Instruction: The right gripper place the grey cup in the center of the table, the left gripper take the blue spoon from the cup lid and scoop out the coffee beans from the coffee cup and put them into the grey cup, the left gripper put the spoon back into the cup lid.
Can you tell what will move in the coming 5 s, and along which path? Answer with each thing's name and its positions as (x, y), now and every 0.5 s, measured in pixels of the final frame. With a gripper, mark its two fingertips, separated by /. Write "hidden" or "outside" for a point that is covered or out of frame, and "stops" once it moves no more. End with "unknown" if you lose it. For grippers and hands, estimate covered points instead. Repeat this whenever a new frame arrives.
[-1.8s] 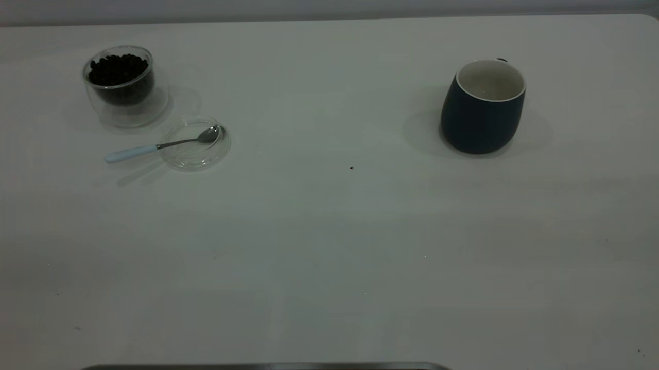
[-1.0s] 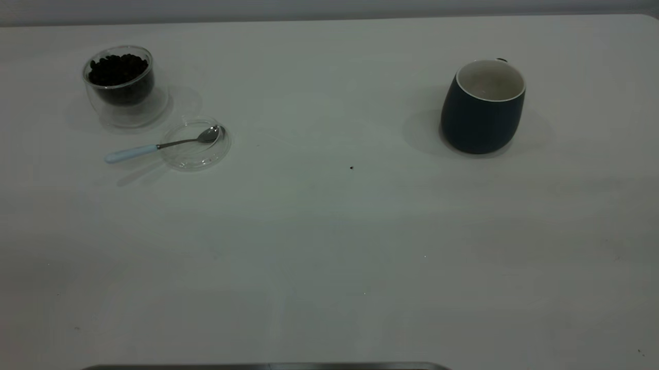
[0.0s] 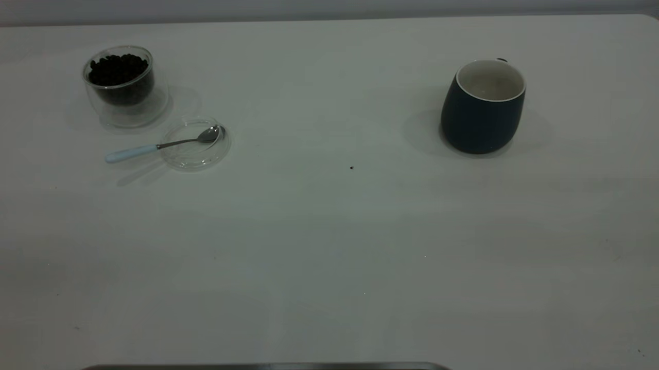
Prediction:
dark grey mug: (483, 106) (483, 106) (483, 106) (483, 106) (483, 106) (425, 112) (343, 119) (312, 121) stops
robot's right gripper: outside outside outside (635, 90)/(639, 61) (583, 106)/(580, 79) (497, 110)/(490, 82) (378, 118)/(371, 86) outside outside outside outside

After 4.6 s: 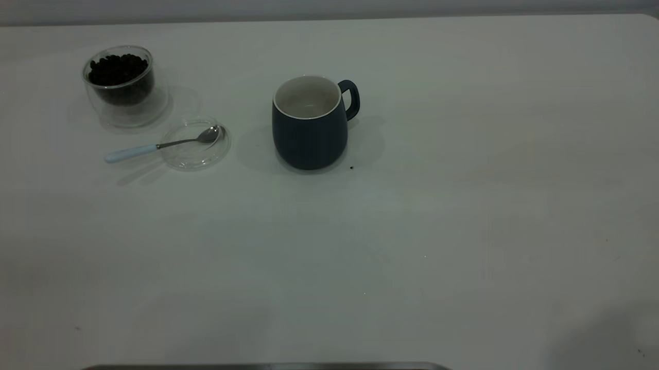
robot's left gripper: outside outside outside outside outside outside outside (29, 39)/outside (90, 111)/(121, 65) (30, 157)/(45, 105) (50, 186)/(55, 141)

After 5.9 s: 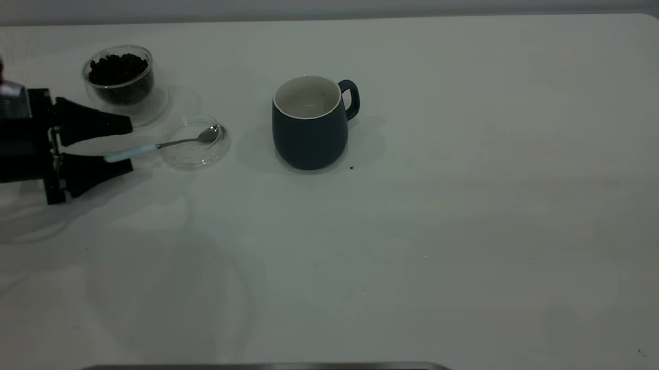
blue-handled spoon: (164, 145) (165, 140) (166, 137) (169, 137) (155, 128) (105, 55) (49, 26) (34, 38) (36, 47) (38, 55) (48, 64)
robot's left gripper: (130, 165)/(129, 125) (137, 155)/(138, 126) (136, 148)/(136, 140) (137, 150)/(137, 142) (121, 141)/(123, 133) (56, 53)/(60, 45) outside (6, 47)/(13, 41) (28, 75)/(34, 68) (4, 48)/(9, 41) (9, 71)/(12, 63)

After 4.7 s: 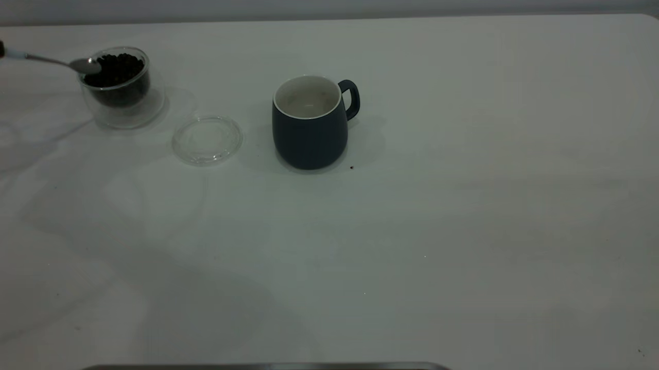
blue-handled spoon: (39, 59) (53, 68) (60, 73) (56, 73) (53, 73) (51, 72) (64, 65) (105, 47) (166, 47) (215, 54) (237, 57)
robot's left gripper: outside (16, 73)/(19, 64) (23, 67)/(25, 59) (34, 77)/(35, 68) outside (1, 81)/(0, 72) (13, 73)/(12, 64) (56, 55)/(55, 46) (125, 52)/(125, 43) (176, 58)/(177, 49) (201, 62)/(202, 54)

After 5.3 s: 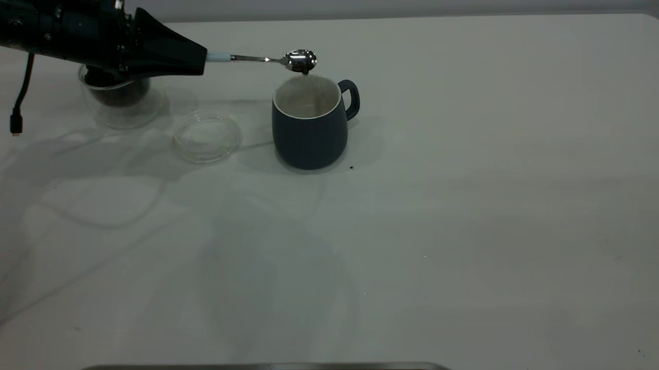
blue-handled spoon: (247, 58) (247, 58) (210, 80) (173, 101) (136, 122) (158, 129) (177, 128) (158, 126) (163, 141) (182, 140) (181, 142)
robot's left gripper: (206, 62)/(206, 57) (206, 61)/(206, 58) (99, 28)/(99, 21) (53, 91)/(53, 83) (91, 136)/(91, 128) (120, 140)/(119, 132) (143, 142)/(143, 134) (113, 136)/(112, 128) (126, 154)/(127, 146) (149, 149)/(150, 142) (145, 165)/(152, 134)

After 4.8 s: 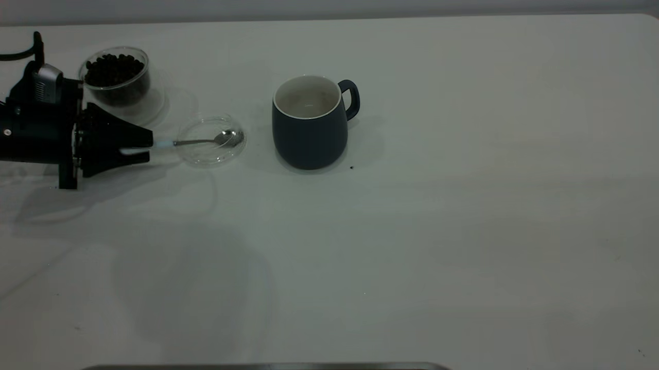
robot's left gripper: (148, 155)/(151, 138) (129, 168)/(144, 144) (64, 85)/(85, 61) outside outside outside outside outside outside outside outside

